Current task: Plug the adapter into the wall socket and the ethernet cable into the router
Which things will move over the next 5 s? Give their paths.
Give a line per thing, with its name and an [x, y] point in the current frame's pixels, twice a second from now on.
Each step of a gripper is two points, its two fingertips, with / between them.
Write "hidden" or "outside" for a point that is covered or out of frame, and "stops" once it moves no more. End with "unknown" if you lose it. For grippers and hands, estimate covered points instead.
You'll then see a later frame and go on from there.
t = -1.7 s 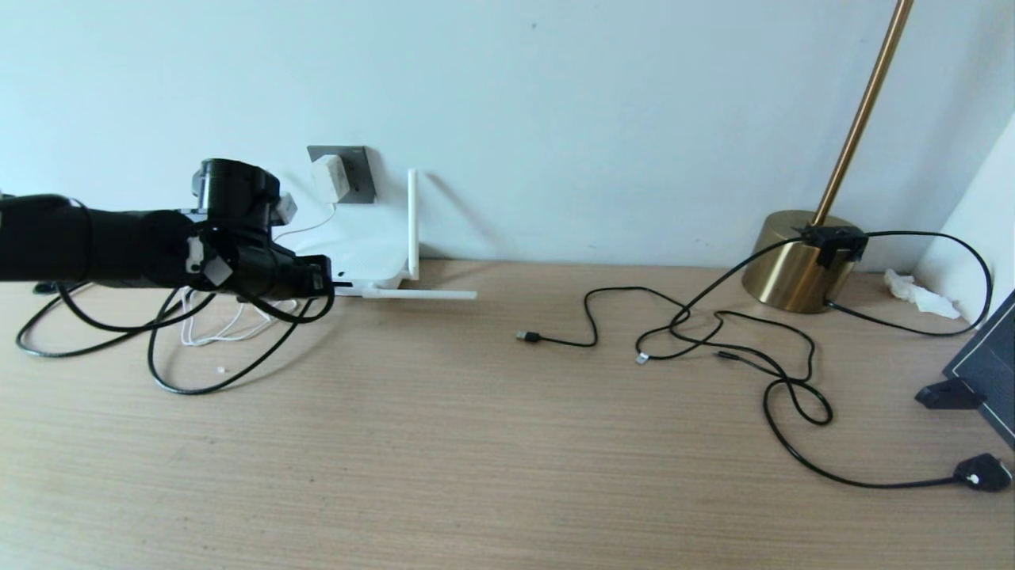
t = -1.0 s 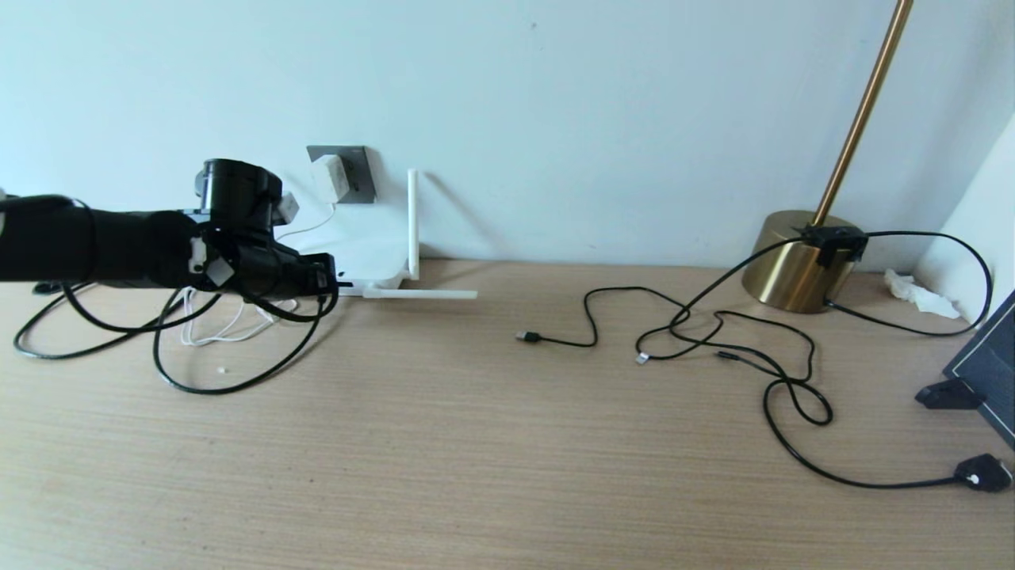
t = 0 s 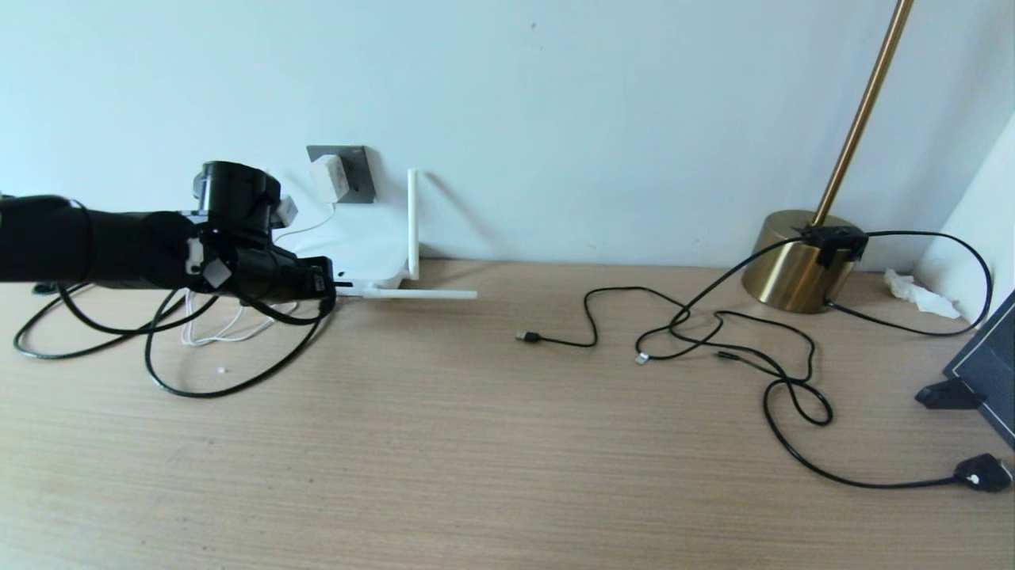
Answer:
black ethernet cable: [173, 347] [178, 348] [179, 348] [179, 348] [179, 348] [179, 348] [184, 348] [189, 359] [192, 386] [195, 419] [226, 423]
robot's left gripper: [311, 288]/[313, 288] [306, 295]/[309, 295] [321, 295]/[336, 296] [311, 292]/[355, 305] [312, 307]/[361, 328] [319, 318]/[351, 333] [343, 337]/[344, 338] [348, 337]/[349, 338] [325, 376]/[325, 376] [301, 411]/[300, 411] [350, 383]/[350, 384]
robot's right gripper: outside outside outside outside outside outside outside outside outside outside [823, 315]/[820, 392]

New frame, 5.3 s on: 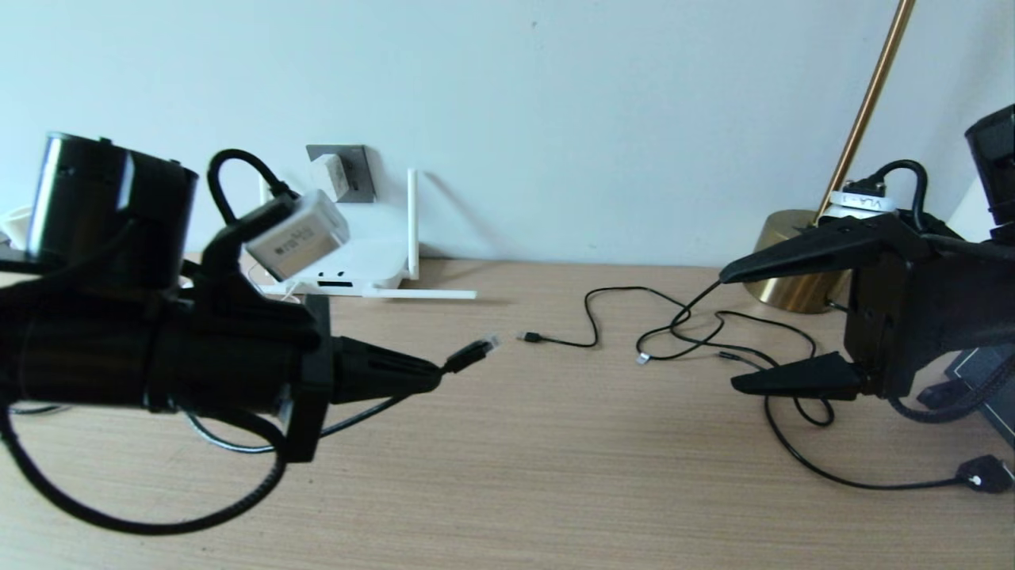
black ethernet cable: [262, 409] [308, 403] [354, 398] [373, 396] [373, 396] [373, 396] [377, 385] [392, 346] [410, 317] [422, 304] [425, 302]
robot's left gripper: [430, 364]/[432, 367] [544, 369]/[546, 372] [632, 376]/[634, 379] [646, 383]/[648, 387] [637, 375]/[639, 379] [631, 371]/[633, 375] [609, 328]/[648, 395] [576, 219]/[625, 341] [658, 183]/[712, 358] [677, 160]/[738, 357] [671, 154]/[736, 358]
robot's right gripper: [727, 266]/[737, 374] [682, 288]/[697, 397] [666, 303]/[684, 412] [670, 316]/[685, 410] [689, 371]/[691, 381] [694, 374]/[696, 385] [696, 374]/[697, 385] [702, 313]/[704, 328] [720, 258]/[720, 275] [747, 252]/[746, 272] [764, 263]/[763, 285]

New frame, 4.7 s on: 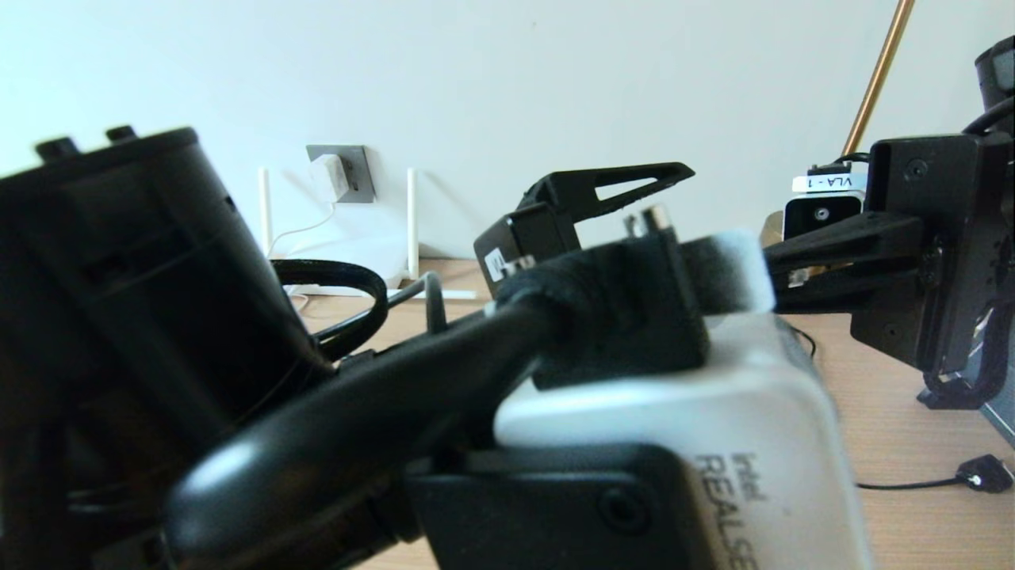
black ethernet cable: [425, 301] [425, 302] [425, 304] [429, 306] [439, 315] [445, 320] [450, 324] [450, 323] [446, 322] stops
robot's left gripper: [674, 160]/[736, 360] [670, 154]/[735, 359] [672, 157]/[736, 359] [674, 160]/[737, 361] [716, 223]/[749, 335] [744, 290]/[746, 296] [741, 284]/[746, 303] [722, 215]/[761, 351] [709, 192]/[762, 374] [701, 198]/[754, 379] [726, 283]/[732, 302]
robot's right gripper: [755, 259]/[754, 280] [763, 265]/[762, 286] [762, 273]/[761, 294] [760, 273]/[759, 295] [758, 274]/[757, 295] [756, 279]/[755, 301] [755, 281]/[754, 303] [757, 283]/[756, 305] stops

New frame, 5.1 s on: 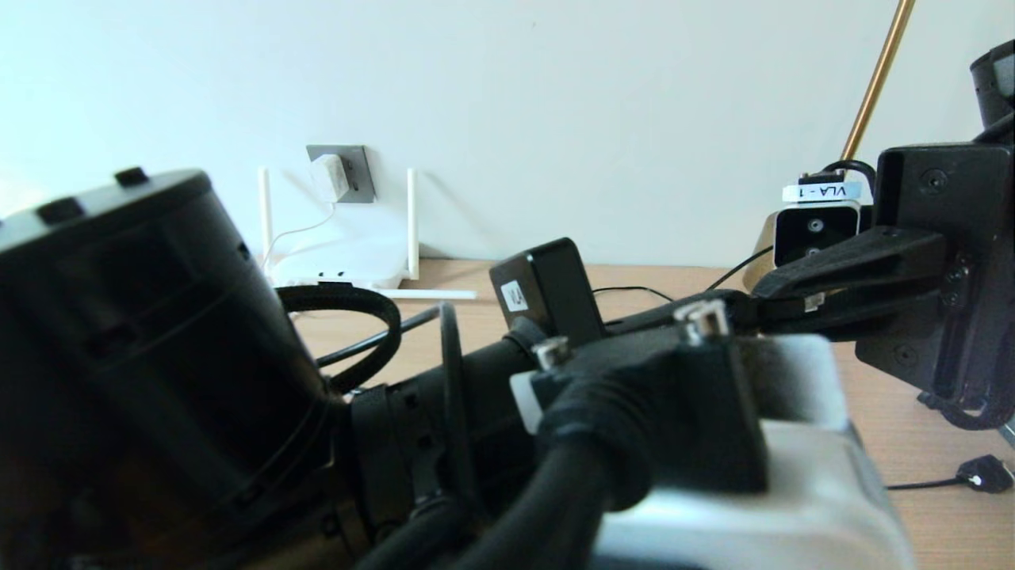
black ethernet cable: [441, 326] [441, 326] [383, 337] [311, 350] [214, 364] [177, 408] [175, 402] [176, 390] [177, 378] stops
robot's left gripper: [728, 289]/[730, 297] [728, 292]/[731, 300] [728, 290]/[731, 298] [637, 263]/[641, 270] [374, 252]/[378, 253] [301, 325]/[304, 325] [301, 322]/[305, 322] [302, 308]/[305, 308] [310, 302]/[313, 302] [324, 312]/[327, 312] [324, 312]/[327, 312]
robot's right gripper: [767, 285]/[765, 308] [770, 286]/[768, 309] [774, 240]/[766, 350] [781, 212]/[763, 359] [827, 320]/[876, 367] outside outside outside outside stops

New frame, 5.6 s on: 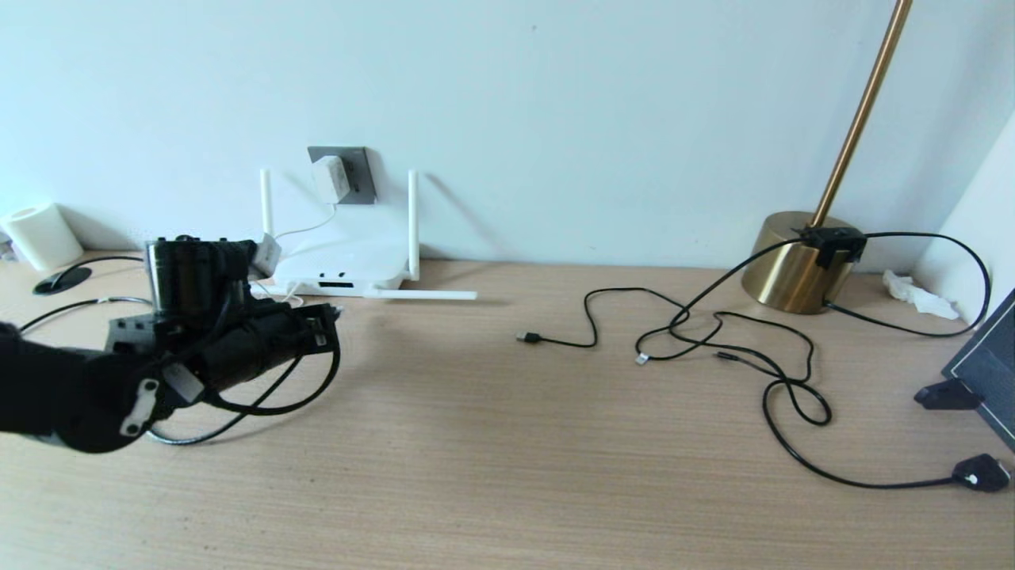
black ethernet cable: [171, 380] [167, 380] [165, 378] [167, 372] [169, 368] [172, 363] stops
robot's left gripper: [313, 317]/[316, 317] [310, 314]/[313, 313] [301, 312]/[304, 311] [306, 305]/[309, 305] [308, 302]/[311, 301] stops

